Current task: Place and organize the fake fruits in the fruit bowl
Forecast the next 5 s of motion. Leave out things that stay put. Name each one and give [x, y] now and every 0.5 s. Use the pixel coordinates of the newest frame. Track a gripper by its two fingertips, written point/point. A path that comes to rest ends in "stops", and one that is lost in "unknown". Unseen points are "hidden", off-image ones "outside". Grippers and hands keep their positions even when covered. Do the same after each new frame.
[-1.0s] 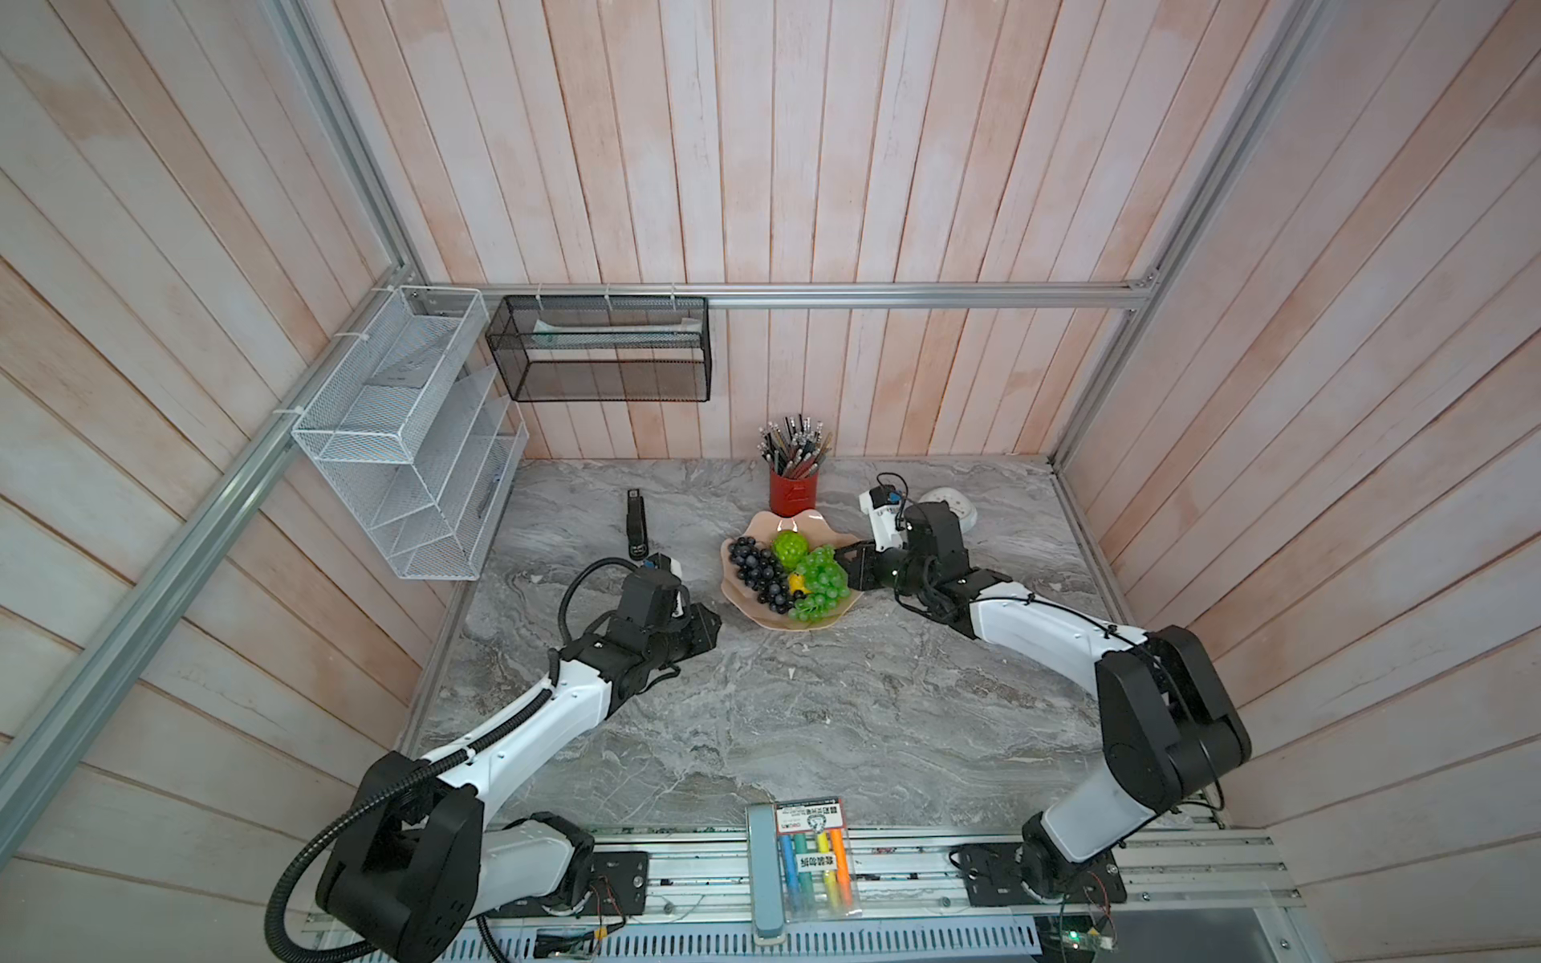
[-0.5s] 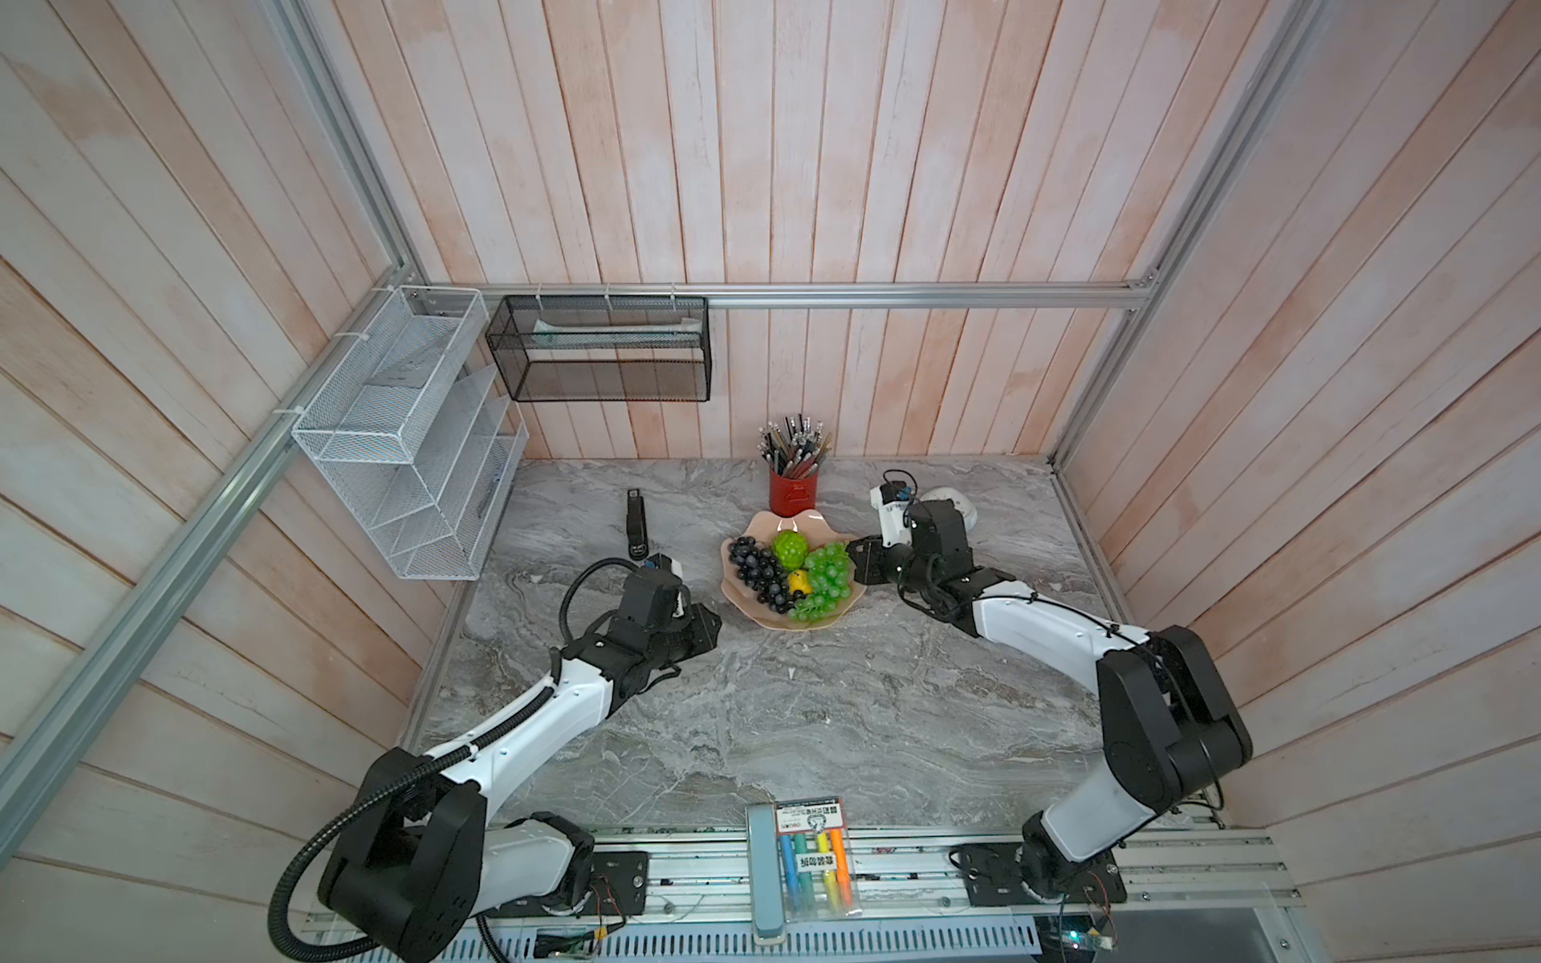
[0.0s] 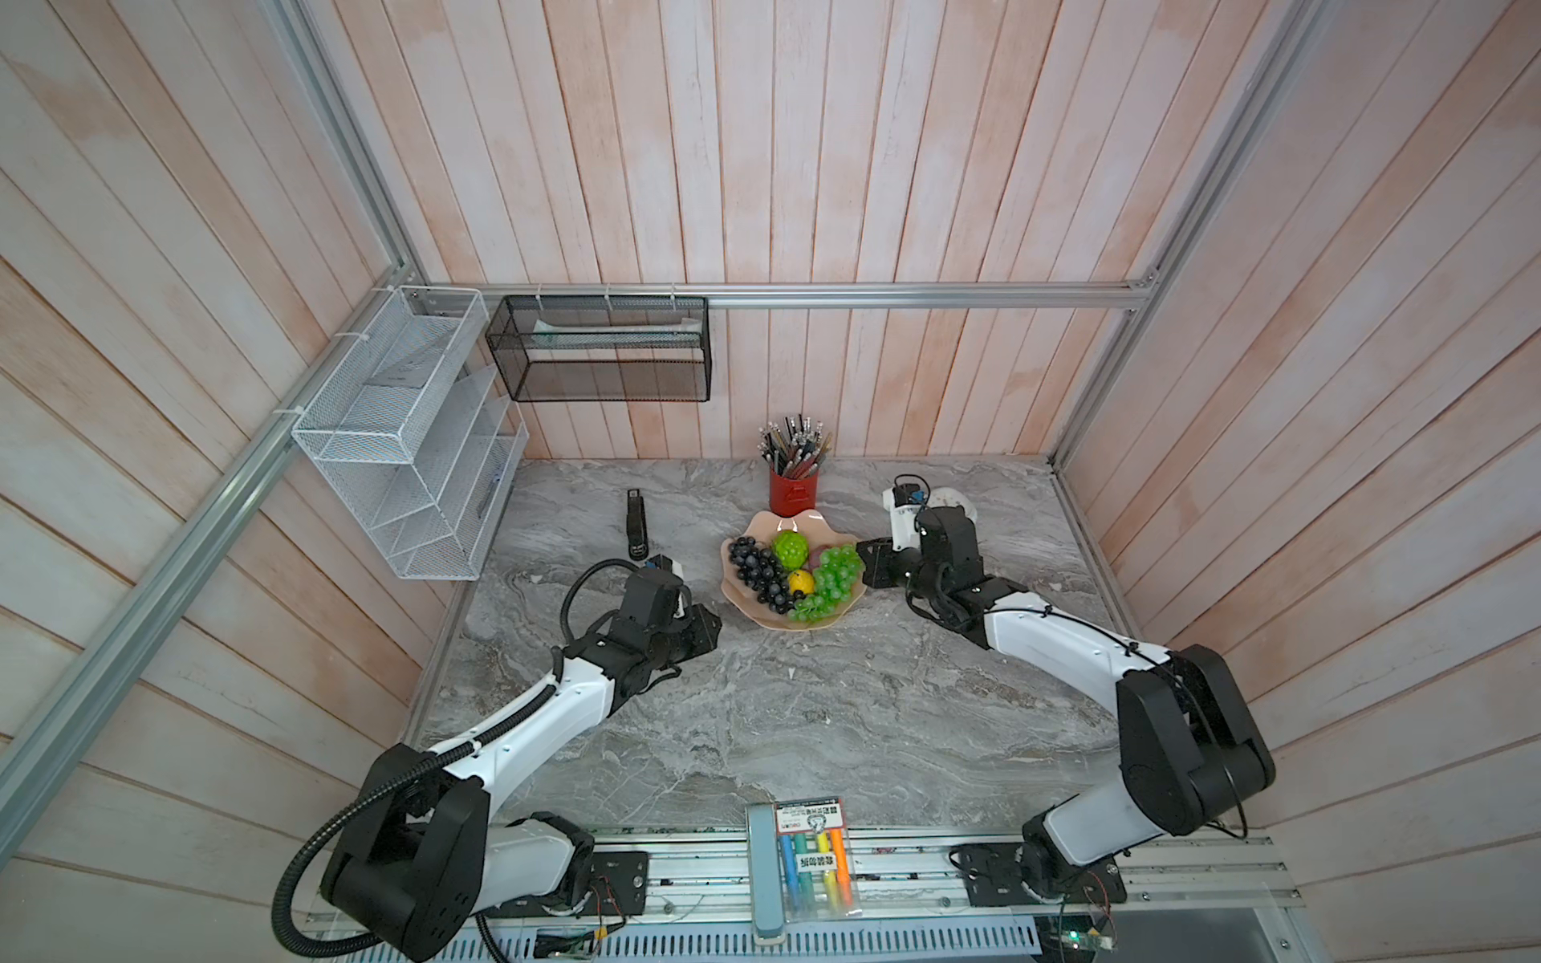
robot's left gripper: [705, 628]/[720, 623] [706, 627]/[720, 622] [707, 626]/[721, 621] [707, 627]/[721, 621] [707, 629]/[722, 624] [701, 637]/[724, 629] [700, 636]/[723, 628] [701, 640]/[724, 632] [702, 639]/[725, 631] [678, 615]/[725, 603] [598, 585]/[659, 582]
robot's right gripper: [857, 547]/[858, 547] [866, 546]/[867, 546] [853, 542]/[854, 542] [842, 535]/[844, 535] [829, 538]/[848, 534] [862, 528]/[872, 526] [856, 547]/[858, 547] [845, 543]/[848, 543] [841, 544]/[844, 543] [873, 506]/[897, 501] [964, 550]/[1027, 549]

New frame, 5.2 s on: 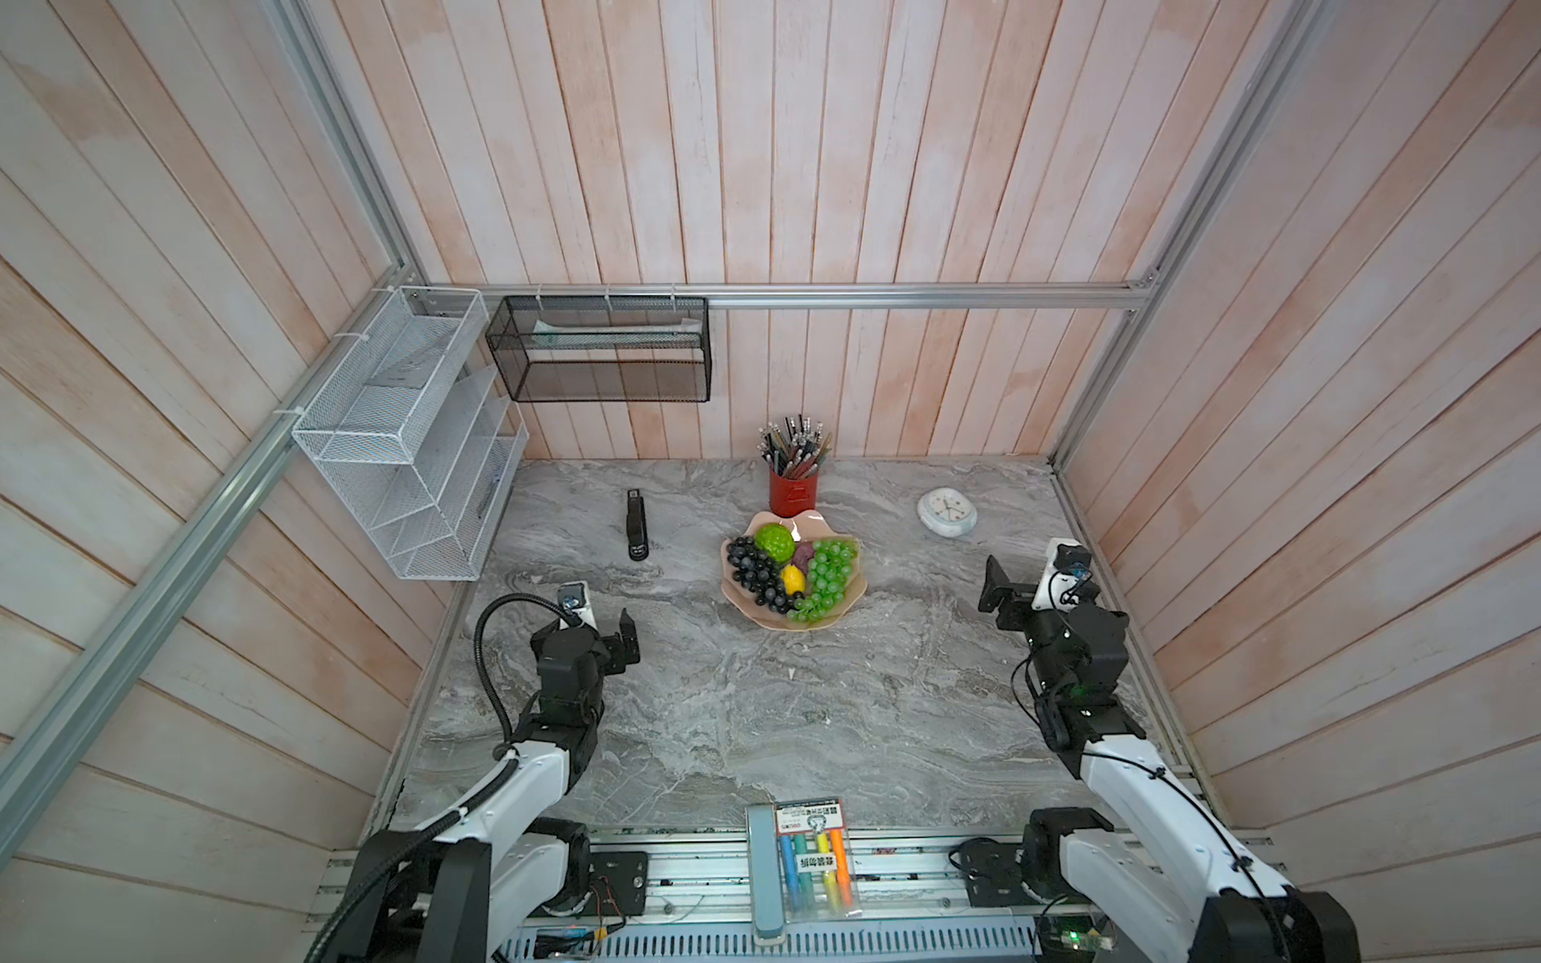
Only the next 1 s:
robot's right gripper: [990, 558]/[1054, 563] [996, 584]/[1056, 594] [984, 582]/[1041, 587]

